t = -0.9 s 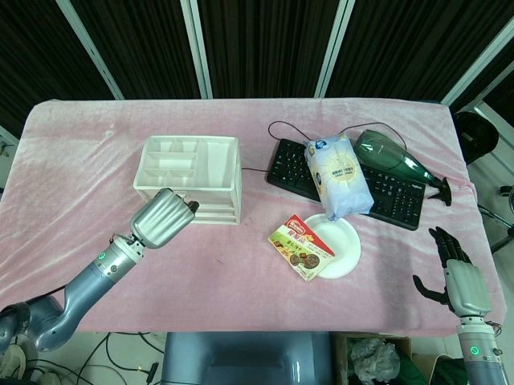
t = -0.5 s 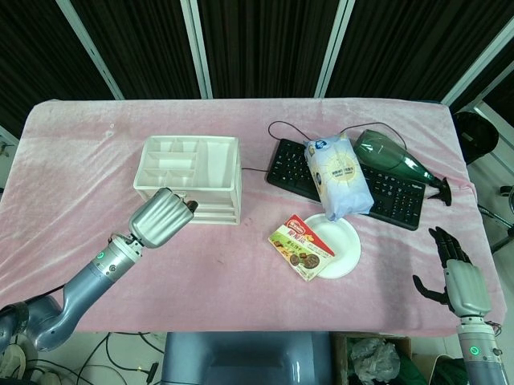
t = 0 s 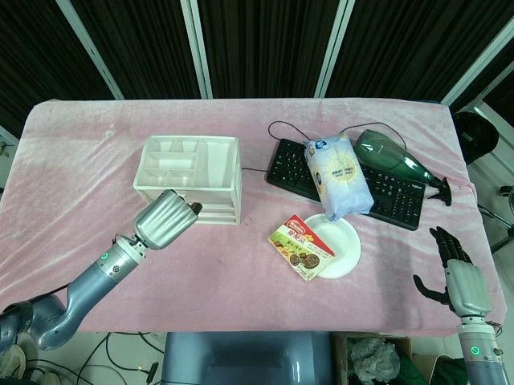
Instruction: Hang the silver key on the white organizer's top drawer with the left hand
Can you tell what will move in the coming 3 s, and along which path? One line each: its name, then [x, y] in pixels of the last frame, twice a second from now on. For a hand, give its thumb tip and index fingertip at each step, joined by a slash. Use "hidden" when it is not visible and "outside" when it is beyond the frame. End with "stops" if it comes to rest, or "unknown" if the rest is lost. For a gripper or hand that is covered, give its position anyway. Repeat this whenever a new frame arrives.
left robot hand: [194, 205]/[186, 203] [191, 203]/[183, 201] [190, 201]/[181, 200] [189, 200]/[180, 199] [186, 200]/[177, 200] [191, 196]/[175, 198] [191, 199]/[169, 205]

